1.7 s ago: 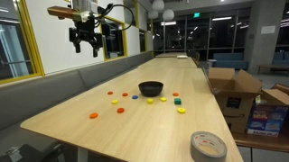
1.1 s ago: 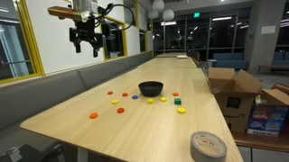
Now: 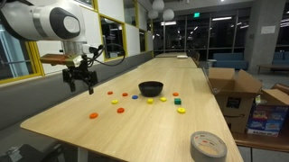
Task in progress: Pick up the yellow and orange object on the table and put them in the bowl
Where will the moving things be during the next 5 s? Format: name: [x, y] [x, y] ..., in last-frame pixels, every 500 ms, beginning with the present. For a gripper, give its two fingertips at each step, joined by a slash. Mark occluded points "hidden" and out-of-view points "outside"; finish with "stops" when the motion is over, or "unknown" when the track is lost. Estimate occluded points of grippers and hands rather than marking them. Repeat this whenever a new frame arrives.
orange disc: [93, 116] [93, 116] [93, 116] [93, 116] [93, 116] [93, 116] [93, 116] [93, 116] [93, 116] [96, 115] [105, 104]
gripper: [91, 93]/[74, 91] [93, 106]/[77, 106] [91, 112]/[78, 110] [97, 115]/[85, 112] [102, 117]/[91, 113] [101, 117]/[90, 113] [101, 117]/[89, 114] [100, 118]/[89, 114] [98, 116]/[93, 114] [100, 116]/[94, 114] [110, 104]/[105, 103]

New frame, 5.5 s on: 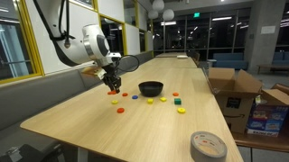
orange disc: [114, 92] [126, 82] [137, 80] [143, 83] hidden hidden hidden hidden hidden hidden hidden
gripper: [118, 92]/[113, 91] [129, 82]/[125, 81] [140, 78]/[136, 78] [147, 83]/[143, 82] [150, 87]/[145, 86] [150, 86]/[142, 85] [142, 84]/[133, 83] [134, 88]/[123, 86] [129, 101]/[117, 97] [129, 109]/[117, 105] [125, 110]/[113, 106]

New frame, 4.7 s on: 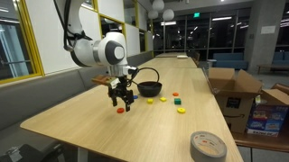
red-orange disc: [121, 110] [121, 110] [121, 110] [121, 110] [121, 110] [121, 110] [122, 111] [125, 103] [129, 88] [133, 81] [137, 82]
gripper: [128, 110]/[116, 106] [124, 110]/[112, 105] [125, 112]/[113, 108] [127, 113]/[116, 109] [128, 113]/[117, 108] [128, 113]/[119, 109] [126, 111]/[121, 109] [129, 104]/[124, 103] [133, 88]/[128, 87] [136, 80]/[132, 80] [139, 80]/[135, 80]

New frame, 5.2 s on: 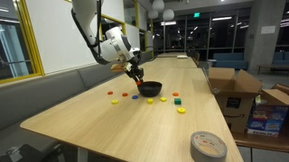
red-orange disc: [139, 83] [145, 87] hidden hidden hidden hidden hidden hidden hidden hidden hidden
gripper: [142, 82]/[137, 82] [149, 85]/[144, 85] [150, 84]/[141, 84] [140, 80]/[130, 80] [126, 85]/[116, 85] [122, 94]/[113, 93] [119, 100]/[109, 98] [119, 102]/[110, 99] [120, 104]/[110, 100] [120, 103]/[111, 100] [119, 103]/[112, 100]

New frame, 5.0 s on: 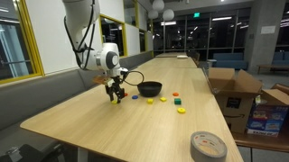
yellow disc: [115, 102] [113, 101] [116, 96] [120, 89] [124, 81] [130, 81] [138, 84] [143, 87] hidden hidden hidden
gripper: [119, 103]/[112, 100] [117, 102]/[113, 100] [120, 97]/[116, 96] [124, 86]/[119, 85] [128, 81]/[124, 81] [133, 79]/[129, 79] [141, 83]/[137, 83] [146, 84]/[142, 85] [148, 86]/[140, 86] [143, 82]/[135, 82] [134, 77]/[126, 77]

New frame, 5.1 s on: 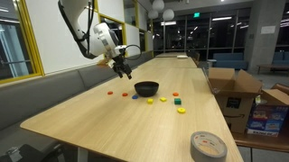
red-orange disc: [125, 94] [125, 94] [125, 94] [125, 94] [125, 94] [125, 94] [125, 94] [125, 94] [125, 94] [125, 88] [125, 85]
gripper: [131, 78]/[122, 77] [121, 85]/[113, 84] [121, 91]/[113, 89] [124, 93]/[116, 92] [128, 94]/[120, 93] [132, 95]/[124, 93] [132, 96]/[124, 94] [130, 96]/[123, 94] [128, 95]/[125, 94] [128, 91]/[124, 90] [128, 83]/[124, 82]

